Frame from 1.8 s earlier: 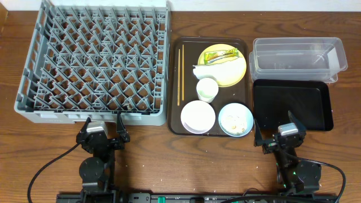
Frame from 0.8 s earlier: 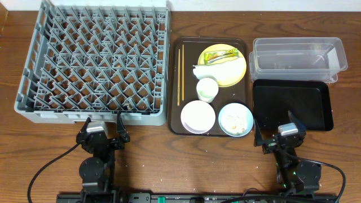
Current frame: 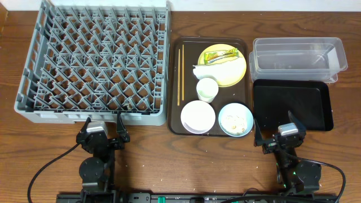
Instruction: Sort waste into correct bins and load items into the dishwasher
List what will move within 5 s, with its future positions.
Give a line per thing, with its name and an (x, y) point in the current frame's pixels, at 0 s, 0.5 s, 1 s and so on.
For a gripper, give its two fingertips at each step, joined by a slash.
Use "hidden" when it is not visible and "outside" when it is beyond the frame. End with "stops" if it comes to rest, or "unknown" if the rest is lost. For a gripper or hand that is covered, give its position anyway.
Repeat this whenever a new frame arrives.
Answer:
robot's left gripper: (91, 119)/(118, 114) (91, 119)/(118, 114) (91, 119)/(118, 114) (91, 119)/(118, 114) (91, 119)/(118, 114) (91, 119)/(118, 114) (89, 116)/(116, 111) (81, 113)/(111, 107) (76, 93)/(108, 87) (79, 78)/(110, 72) (81, 76)/(111, 70)
robot's right gripper: (256, 119)/(287, 112) (256, 119)/(287, 112) (256, 119)/(287, 112) (256, 119)/(287, 112) (257, 118)/(288, 111) (252, 119)/(283, 109) (256, 114)/(290, 102) (256, 96)/(290, 80) (249, 73)/(280, 57) (230, 55)/(256, 41) (224, 54)/(245, 37)

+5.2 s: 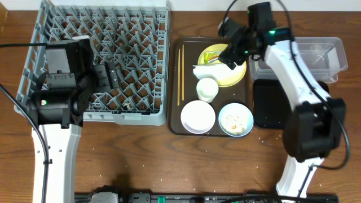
white paper napkin: (219, 70) (219, 70) (219, 69) (218, 62) (254, 39) (285, 69) (289, 62) stops
green and yellow snack wrapper: (221, 56) (221, 56) (221, 58) (227, 55) (266, 38) (293, 76) (295, 65) hidden (297, 67) stops
robot's right gripper: (220, 59)/(235, 41) (217, 67)/(226, 47) (218, 69)/(220, 65) (221, 59)/(221, 59) (295, 29)/(295, 29) (301, 66)/(301, 71) (304, 36)/(306, 57) (249, 48)/(273, 54) (214, 122)/(230, 117) (221, 128)/(229, 123) (225, 126)/(225, 126)

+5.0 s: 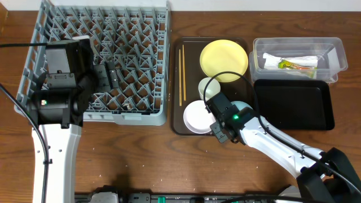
light blue bowl: (237, 117) (248, 108) (277, 103) (286, 96) (284, 92) (288, 95) (290, 95) (289, 95) (276, 95) (242, 96) (236, 110)
robot's right gripper: (225, 126)/(225, 126) (224, 115)/(224, 115) (266, 98)/(266, 98) (283, 88)/(283, 88) (286, 85)/(286, 85) (297, 87)/(297, 87) (297, 88)/(297, 88) (300, 87)/(300, 87) (278, 88)/(278, 88) (229, 98)/(229, 98) (222, 111)/(222, 111)

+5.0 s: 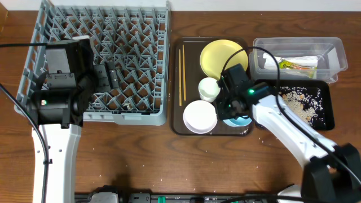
white cup: (209, 90) (209, 90) (209, 90) (207, 88) (207, 64) (190, 54) (177, 58) (166, 63) (165, 63) (153, 67) (145, 78)
robot's left gripper: (81, 76)/(111, 70) (81, 76)/(111, 70) (81, 75)/(111, 69) (81, 75)/(111, 69) (126, 76)/(148, 70) (165, 68)/(169, 58) (166, 67)/(167, 57) (166, 67)/(167, 57) (166, 67)/(166, 59) (150, 69)/(155, 60) (119, 86)/(136, 80)
robot's right gripper: (222, 111)/(222, 111) (219, 111)/(224, 110) (215, 82)/(223, 82) (216, 88)/(216, 88) (215, 65)/(215, 65) (197, 51)/(197, 51) (174, 59)/(174, 59) (169, 62)/(169, 62) (168, 58)/(171, 58) (190, 53)/(201, 57) (204, 62)/(227, 63)

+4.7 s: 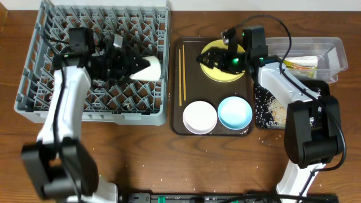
white cup: (145, 69) (144, 85) (145, 94) (148, 95) (148, 94) (148, 94) (148, 94) hidden hidden hidden (148, 94)
pale pink bowl: (200, 117) (200, 117) (200, 117) (200, 117) (200, 117) (200, 117) (200, 116) (197, 114) (195, 112) stops
robot's left gripper: (136, 74)/(146, 66) (124, 89)/(142, 85) (134, 96)/(154, 94) (128, 94)/(156, 91) (162, 95)/(189, 99) (178, 102)/(199, 108) (185, 109)/(189, 110) (170, 79)/(171, 79) (169, 81)/(178, 84) (170, 113)/(180, 111) (177, 115)/(186, 111)
robot's right gripper: (198, 60)/(213, 64) (208, 62)/(231, 62) (209, 64)/(233, 64) (209, 64)/(233, 64) (229, 56)/(255, 57) (231, 57)/(258, 57) stops

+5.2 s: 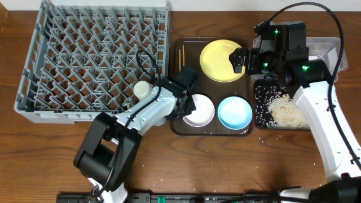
pale pink bowl: (197, 111) (197, 104) (195, 98) (175, 73) (139, 53) (117, 46) (128, 54) (136, 59) (144, 64) (146, 67) (146, 67)
robot's left gripper: (181, 113)/(184, 112) (181, 112)/(182, 112) (182, 106)/(182, 106) (165, 69)/(166, 69) (112, 46)/(113, 46) (104, 50)/(104, 50) (118, 54)/(119, 54) (126, 56)/(127, 56) (137, 61)/(142, 62) (143, 63)/(158, 66) (153, 73)/(171, 75)

